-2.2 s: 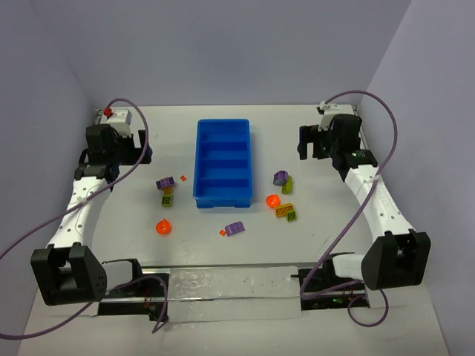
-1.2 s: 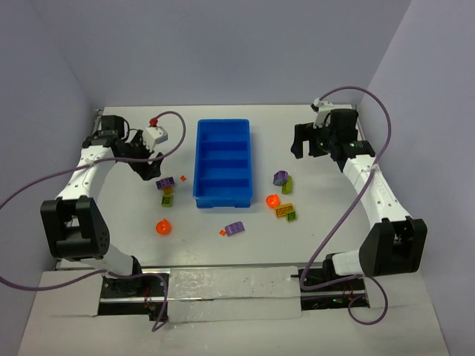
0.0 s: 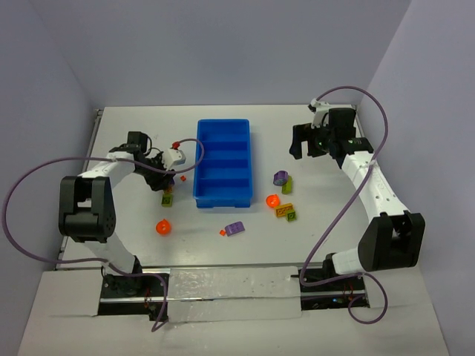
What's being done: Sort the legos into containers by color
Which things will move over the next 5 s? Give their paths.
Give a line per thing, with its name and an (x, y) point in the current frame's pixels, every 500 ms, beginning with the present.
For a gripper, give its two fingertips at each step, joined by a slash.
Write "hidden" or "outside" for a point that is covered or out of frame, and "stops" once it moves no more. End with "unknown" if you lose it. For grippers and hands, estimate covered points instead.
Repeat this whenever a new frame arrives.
purple curved brick: (165, 182) (161, 168) (167, 152) (178, 154) (183, 165) (188, 164) (191, 162) (188, 163) (183, 147) (183, 122) (184, 103)
yellow curved brick: (168, 189) (163, 174) (171, 158) (185, 159) (190, 168) (195, 167) (198, 165) (207, 156) (225, 142) (237, 136) (243, 136)
robot's left gripper: (163, 178)/(168, 188) (163, 175)/(165, 181) (165, 140)/(169, 147) (172, 154)/(176, 162) (181, 163)/(185, 171) (188, 162)/(192, 171) (190, 161)/(192, 169) (188, 162)/(192, 170) (182, 154)/(186, 161) (177, 120)/(183, 123) (182, 106)/(187, 107)
robot's right gripper: (290, 151)/(312, 146) (284, 152)/(305, 147) (253, 141)/(263, 143) (213, 149)/(212, 161) (202, 161)/(200, 171) (197, 164)/(196, 170) (198, 163)/(197, 168) (203, 159)/(203, 163) (226, 143)/(225, 147) (244, 116)/(247, 117) (240, 140)/(243, 136)

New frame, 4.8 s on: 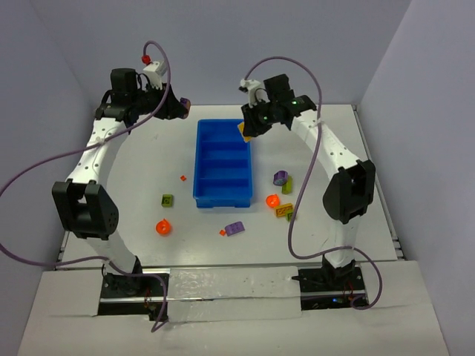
purple curved brick: (184, 105) (185, 100) (186, 99) (187, 99) (188, 99) (193, 101) (213, 115) (220, 124) hidden (221, 137) (221, 137)
yellow curved brick: (245, 132) (240, 144) hidden hidden (230, 155) stops
robot's left gripper: (182, 109)/(187, 110) (182, 101)/(187, 102) (184, 101)/(189, 102) (185, 101)/(190, 102) (185, 101)/(190, 103) (189, 103)/(194, 104) (209, 119)/(214, 121) (220, 127)/(225, 130) (217, 128)/(227, 134) (216, 112)/(227, 118) (193, 102)/(204, 107)
robot's right gripper: (244, 134)/(248, 131) (240, 150)/(243, 146) (236, 149)/(238, 144) (235, 151)/(236, 146) (232, 156)/(235, 145) (229, 157)/(237, 136) (267, 135)/(285, 122) (277, 142)/(298, 135) (278, 158)/(295, 149) (263, 183)/(271, 165) (240, 228)/(234, 206)

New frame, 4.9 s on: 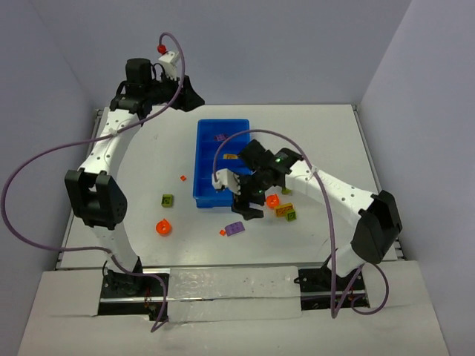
purple flat brick: (235, 228) (235, 228) hidden hidden hidden hidden hidden hidden (230, 134) (236, 136) (236, 136)
robot's left gripper: (193, 97)/(205, 102) (189, 108)/(201, 112) (185, 109)/(197, 113) (183, 111)/(196, 116) (174, 113)/(188, 117) (146, 139)/(160, 140) (146, 151)/(160, 154) (146, 168)/(160, 172) (145, 172)/(160, 175) (153, 187)/(167, 192) (162, 202)/(176, 206)
robot's right gripper: (245, 219)/(243, 197) (232, 234)/(225, 216) (237, 240)/(230, 223) (236, 239)/(232, 227) (226, 232)/(222, 224) (215, 123)/(220, 115) (220, 134)/(226, 128) (222, 126)/(228, 120) (221, 131)/(230, 122) (218, 133)/(234, 118) (232, 96)/(253, 85)

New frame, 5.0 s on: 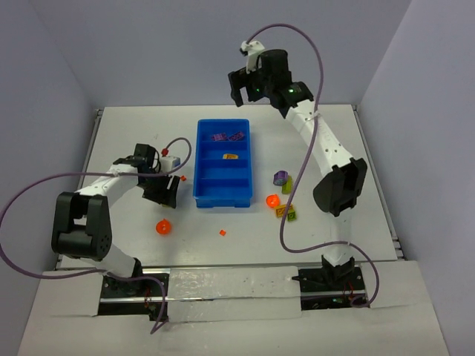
green square brick: (167, 200) (164, 201) hidden (168, 140) (199, 152) (216, 162) (219, 162) (213, 173) (220, 174) stops
robot's left gripper: (162, 202)/(176, 206) (162, 203)/(170, 205) (162, 192)/(167, 194) (164, 145)/(169, 148) (194, 154)/(197, 158) (214, 164)/(215, 169) (215, 164)/(215, 168) (214, 165)/(214, 174) (214, 141)/(217, 154) (202, 110)/(211, 124) (202, 114)/(210, 128)
robot's right gripper: (232, 96)/(253, 85) (244, 106)/(265, 97) (251, 115)/(273, 106) (274, 140)/(296, 130) (276, 153)/(295, 142) (280, 160)/(299, 151) (280, 159)/(299, 150) (282, 164)/(299, 154) (282, 173)/(291, 159) (273, 184)/(278, 170) (278, 185)/(281, 171)

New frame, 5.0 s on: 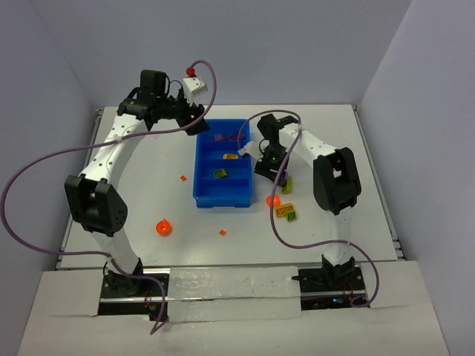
purple round brick: (281, 178) (283, 178) (274, 106) (262, 109) (257, 111) (254, 112) (257, 104) (263, 96) (253, 102) (250, 104) (239, 113)
green long brick: (287, 185) (289, 186) (271, 117) (255, 117) (249, 118) (247, 119) (242, 130) (224, 149) (212, 166) stops
robot's left gripper: (202, 114)/(210, 128) (202, 114)/(210, 127) (206, 96)/(216, 106) (229, 107)/(238, 118) (237, 111)/(246, 118) (240, 115)/(247, 120) (241, 119)/(245, 121) (219, 144)/(222, 148) (209, 160)/(212, 164) (204, 159)/(212, 168) (186, 116)/(201, 127)
robot's right gripper: (278, 185)/(281, 171) (285, 187)/(287, 180) (284, 101)/(292, 98) (255, 113)/(262, 117) (255, 110)/(261, 115) (248, 112)/(255, 116) (250, 111)/(257, 115) (260, 92)/(268, 95) (251, 102)/(259, 102) (248, 103)/(256, 103) (232, 117)/(240, 116)

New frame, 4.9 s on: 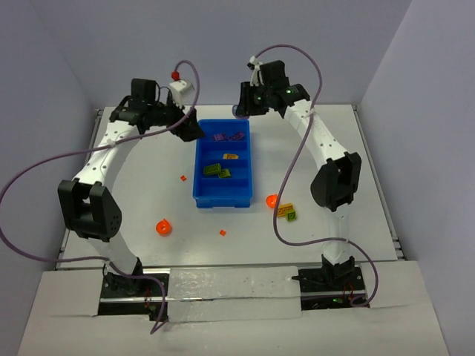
purple round brick: (240, 111) (235, 121) (227, 132) (230, 135) stops
yellow long brick: (284, 210) (284, 210) (284, 210) (284, 210) (284, 210) (284, 210) (284, 210) (284, 210) (285, 209) (287, 192) (274, 156)
green square brick: (291, 216) (291, 216) (291, 216) (291, 216) (291, 216) (291, 216) (291, 216) (291, 216) (292, 215) (294, 198) (295, 185)
robot's left gripper: (191, 123)/(205, 134) (172, 105)/(192, 112) (168, 108)/(189, 114) (173, 111)/(192, 119) (175, 114)/(193, 123) (174, 117)/(192, 126) (171, 120)/(190, 129) (169, 119)/(188, 128) (170, 120)/(188, 129) (171, 120)/(190, 129) (194, 112)/(205, 117)
robot's right gripper: (236, 114)/(244, 113) (228, 128)/(236, 127) (222, 127)/(241, 122) (255, 133)/(274, 124) (293, 204)/(301, 191) (293, 216)/(302, 209) (286, 216)/(299, 209) (286, 217)/(299, 212) (287, 214)/(296, 211) (289, 214)/(297, 211) (281, 149)/(290, 145)

